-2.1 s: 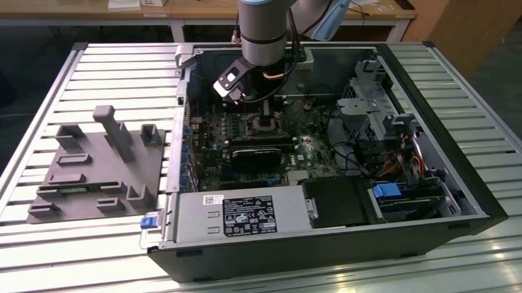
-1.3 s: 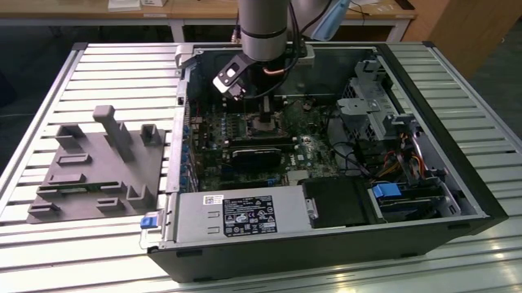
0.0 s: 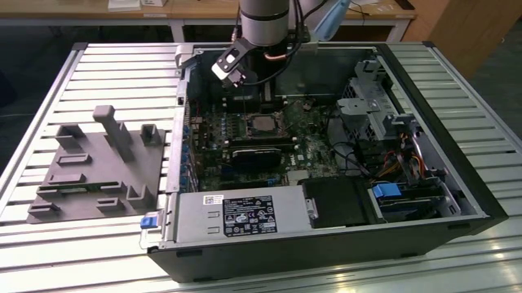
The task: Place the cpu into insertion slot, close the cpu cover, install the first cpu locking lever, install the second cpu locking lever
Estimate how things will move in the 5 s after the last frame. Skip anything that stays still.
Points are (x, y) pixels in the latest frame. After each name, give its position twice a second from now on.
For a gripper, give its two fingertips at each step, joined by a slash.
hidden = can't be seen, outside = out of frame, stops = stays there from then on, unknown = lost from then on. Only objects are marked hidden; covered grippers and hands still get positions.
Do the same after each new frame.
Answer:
gripper: (268, 113)/(268, 113) (268, 110)/(268, 110) (268, 109)/(268, 109) (268, 109)/(268, 109) (268, 109)/(268, 109) (268, 107)/(268, 107) (269, 104)/(269, 104) (269, 104)/(269, 104) (271, 104)/(271, 104) (276, 104)/(276, 104) (281, 104)/(281, 104)

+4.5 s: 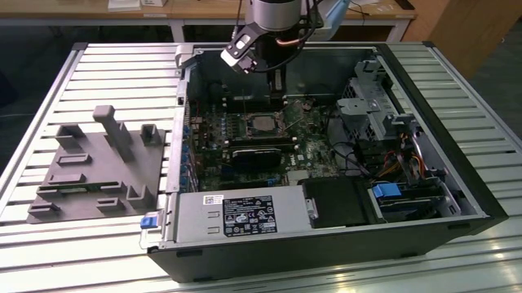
gripper: (276, 104)/(276, 104) (281, 104)/(281, 104) (285, 104)/(285, 104) (291, 104)/(291, 103) (297, 103)/(297, 103) (302, 103)/(302, 103) (307, 103)/(307, 103) (311, 103)/(311, 102) (312, 103)/(312, 103) (312, 106)/(312, 105) (313, 107)/(313, 107)

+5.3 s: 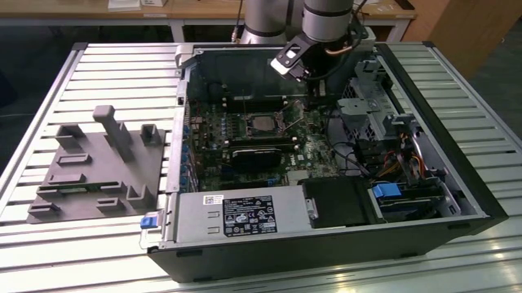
metal CPU socket cover: (293, 116) (293, 115) (292, 115) (291, 114) (290, 114) (289, 113) (283, 112) (274, 116) (264, 124) stops
gripper: (313, 109)/(313, 109) (312, 111)/(312, 111) (311, 111)/(311, 111) (306, 112)/(306, 111) (305, 112)/(305, 111) (303, 112)/(303, 112) (296, 112)/(296, 112) (289, 112)/(289, 112) (285, 112)/(285, 112) (284, 112)/(284, 112) (279, 113)/(279, 112)

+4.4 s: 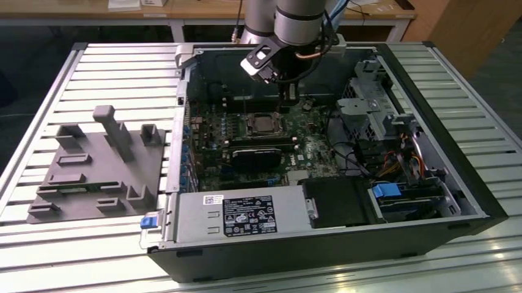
gripper: (284, 112)/(284, 112) (280, 112)/(280, 112) (277, 113)/(277, 113) (275, 113)/(275, 113) (271, 114)/(271, 114) (270, 117)/(270, 117) stops

